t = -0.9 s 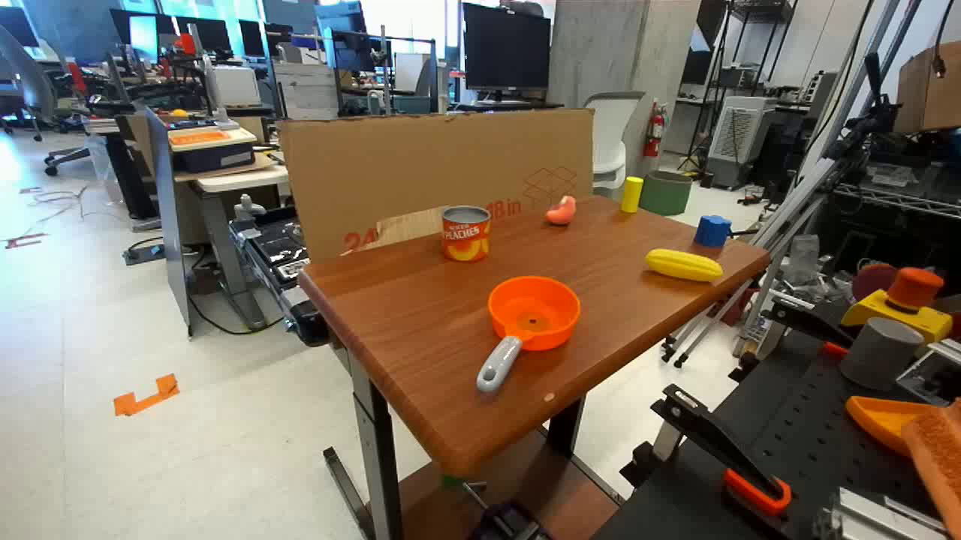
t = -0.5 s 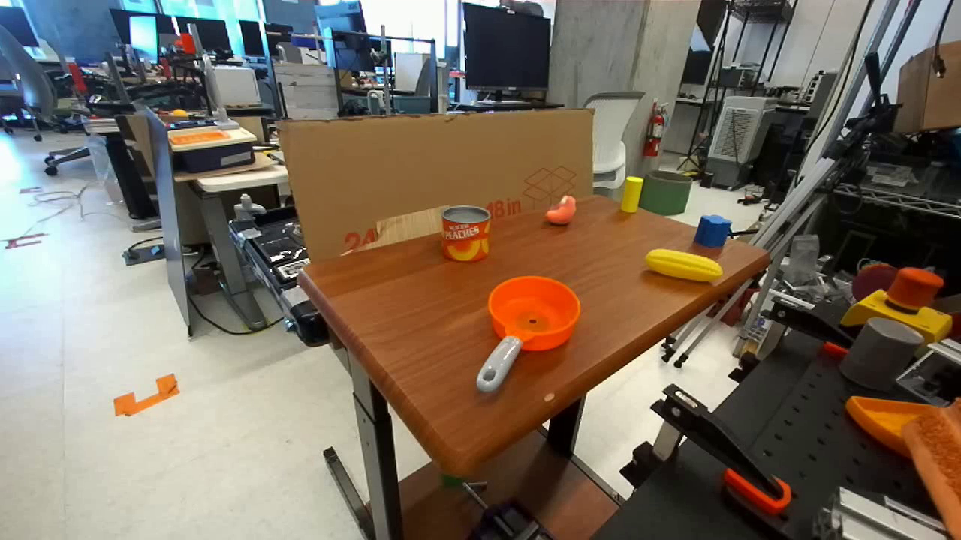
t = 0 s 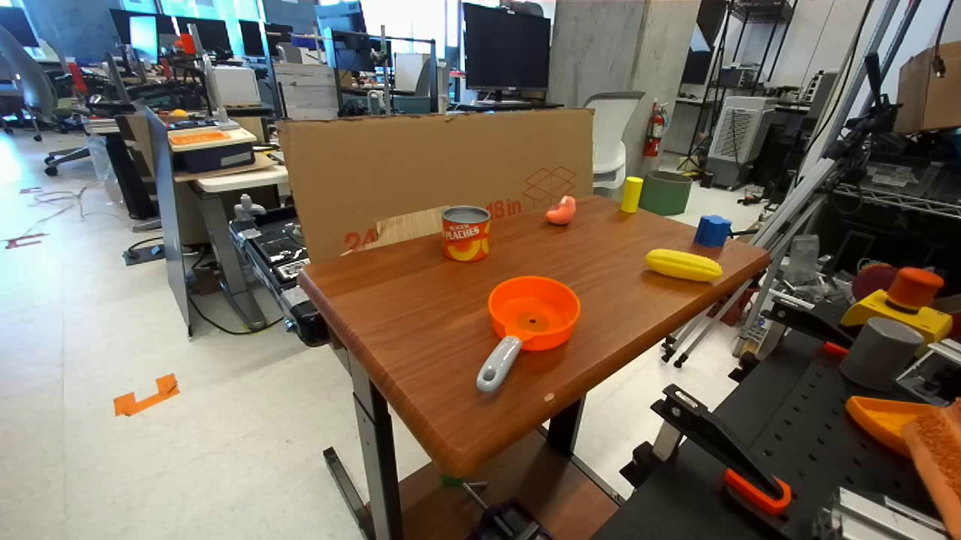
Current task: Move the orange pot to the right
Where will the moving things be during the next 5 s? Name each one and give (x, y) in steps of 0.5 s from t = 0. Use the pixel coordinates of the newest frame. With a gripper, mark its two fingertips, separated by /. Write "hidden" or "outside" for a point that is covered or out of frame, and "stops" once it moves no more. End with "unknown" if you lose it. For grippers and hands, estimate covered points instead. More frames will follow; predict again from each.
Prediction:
orange pot with gray handle: (530, 320) (530, 320) (530, 320) (530, 320) (531, 321) (535, 324) (542, 305) (552, 215) (552, 161) (554, 190) (551, 222)
gripper: outside (705, 109)/(650, 140) (638, 206)/(587, 234) (604, 253)/(556, 283) (587, 298)/(549, 325) (571, 313)/(559, 321) (563, 306)/(560, 307) (581, 215)/(578, 215) (578, 158)/(575, 157) (587, 200)/(584, 200) (584, 228)/(581, 229)

